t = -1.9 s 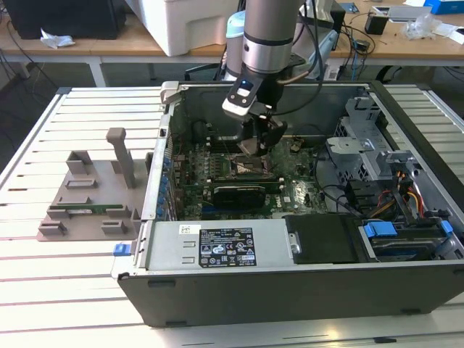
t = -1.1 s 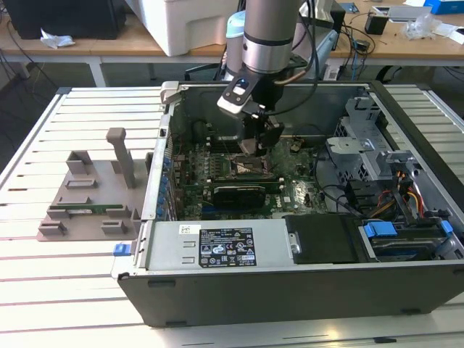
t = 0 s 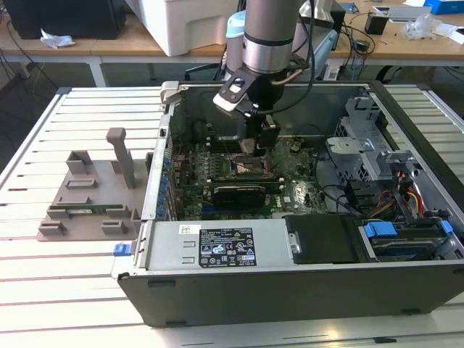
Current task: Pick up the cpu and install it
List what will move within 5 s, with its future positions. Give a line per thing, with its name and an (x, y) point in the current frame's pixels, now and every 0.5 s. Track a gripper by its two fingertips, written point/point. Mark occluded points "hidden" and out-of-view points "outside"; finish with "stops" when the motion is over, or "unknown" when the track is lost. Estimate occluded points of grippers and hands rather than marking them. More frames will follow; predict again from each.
silver CPU chip: (250, 146) (250, 146) (251, 146) (251, 146) (251, 146) (251, 148) (251, 150) (250, 152) (250, 154) (250, 156) (249, 159)
gripper: (257, 154)/(250, 140) (257, 154)/(251, 140) (256, 154)/(252, 140) (256, 155)/(253, 141) (256, 155)/(253, 141) (256, 156)/(253, 142) (255, 158)/(252, 144) (255, 160)/(252, 146) (255, 162)/(252, 148) (255, 164)/(252, 150) (254, 167)/(251, 153)

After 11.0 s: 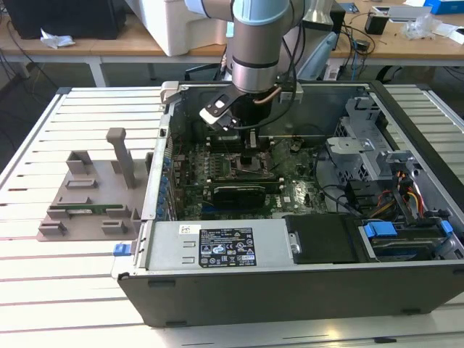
gripper: (245, 163)/(245, 162) (246, 164)/(246, 164) (248, 165)/(248, 164) (252, 162)/(252, 162) (253, 158)/(253, 158) (254, 152)/(254, 152) (254, 148)/(254, 148) (255, 141)/(255, 141) (256, 132)/(256, 132) stops

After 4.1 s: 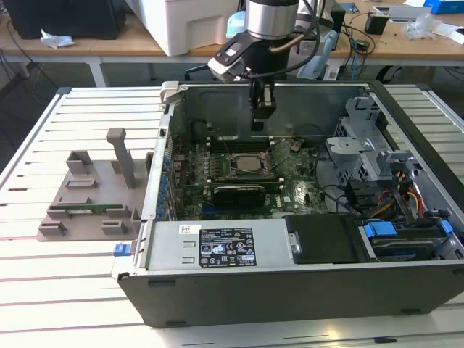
gripper: (256, 131)/(256, 130) (256, 128)/(256, 128) (256, 128)/(256, 128) (257, 128)/(257, 128) (270, 128)/(270, 128) (283, 128)/(283, 128) (293, 128)/(293, 128) (297, 129)/(297, 129) (300, 130)/(300, 130) (299, 136)/(299, 136) (298, 141)/(298, 141)

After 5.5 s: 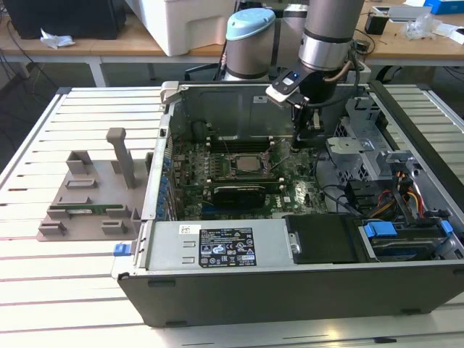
metal CPU socket load plate: (276, 154) (274, 154) (272, 153) (270, 152) (268, 152) (266, 152) (264, 152) (253, 160) (249, 163) stops
gripper: (297, 145)/(297, 145) (294, 149)/(294, 148) (288, 149)/(288, 149) (283, 149)/(283, 149) (280, 149)/(280, 149) (277, 149)/(277, 149) (274, 149)/(274, 149) (272, 149)/(272, 149) (271, 149)/(271, 149) (251, 155)/(251, 155) (233, 161)/(233, 161)

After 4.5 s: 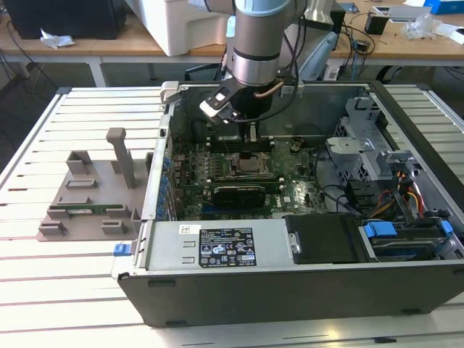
gripper: (251, 155)/(251, 155) (233, 161)/(233, 161) (232, 163)/(232, 163) (232, 164)/(232, 164) (235, 164)/(235, 163) (238, 162)/(237, 162) (242, 160)/(242, 160) (246, 159)/(246, 158) (248, 150)/(248, 150) (248, 146)/(248, 146) (249, 143)/(249, 143)

